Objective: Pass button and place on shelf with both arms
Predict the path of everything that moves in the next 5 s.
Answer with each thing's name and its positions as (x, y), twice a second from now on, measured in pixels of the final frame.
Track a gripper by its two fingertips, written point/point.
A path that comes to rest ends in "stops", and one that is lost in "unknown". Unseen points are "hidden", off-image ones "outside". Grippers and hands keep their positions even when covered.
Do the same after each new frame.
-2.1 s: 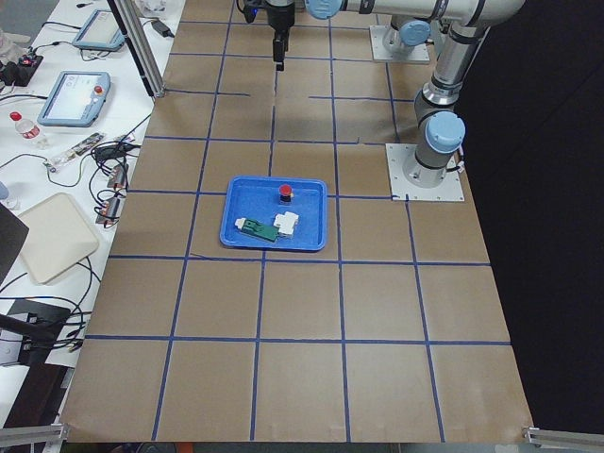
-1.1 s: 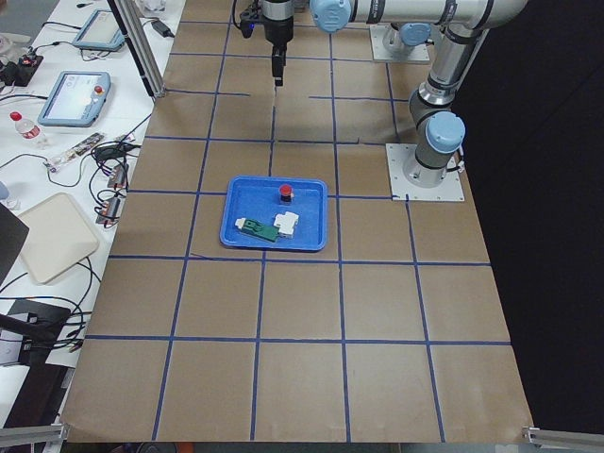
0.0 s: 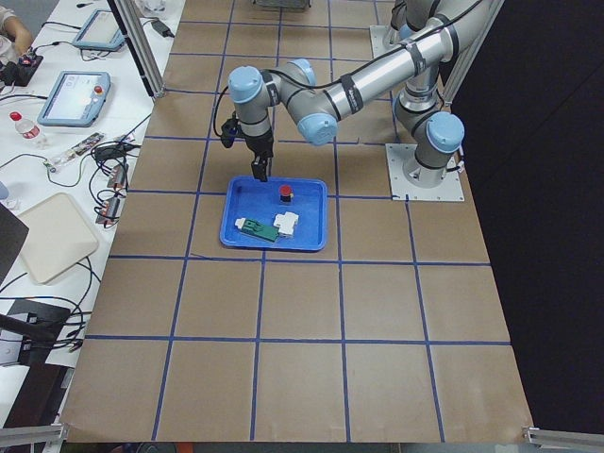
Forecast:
robot's left gripper: (265, 182)/(271, 159) (277, 197)/(281, 175) (281, 201)/(284, 178) (282, 199)/(284, 185) (283, 197)/(285, 185) (283, 190)/(285, 180) (278, 144)/(279, 132) (272, 75)/(273, 63) (270, 34)/(270, 21) (268, 9)/outside outside

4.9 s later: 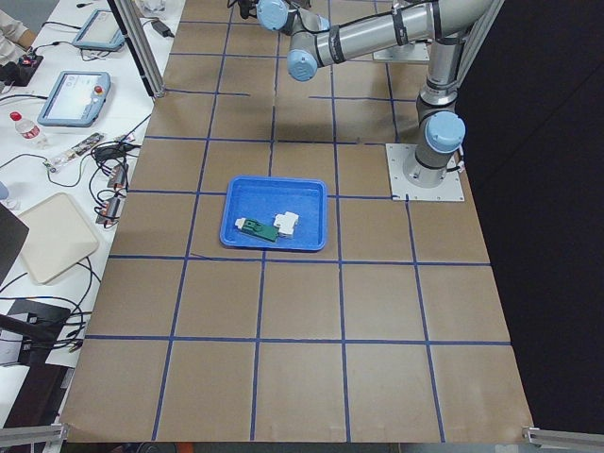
robot's left gripper: (272, 1)/outside outside outside outside outside outside outside outside outside outside outside

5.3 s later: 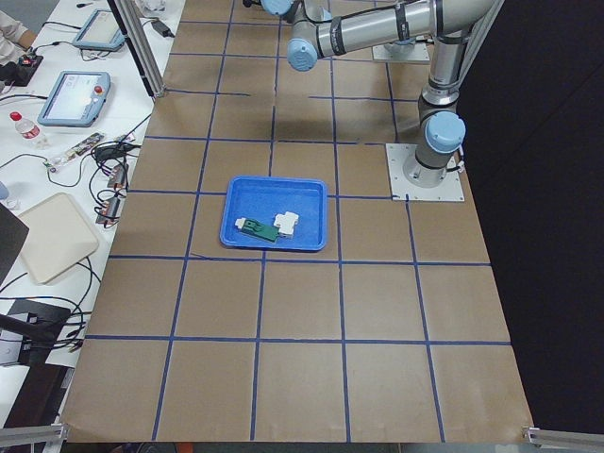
robot's left gripper: outside (265, 2)/outside (269, 23)/outside (275, 56)/(271, 34) (281, 69)/(284, 51) stops

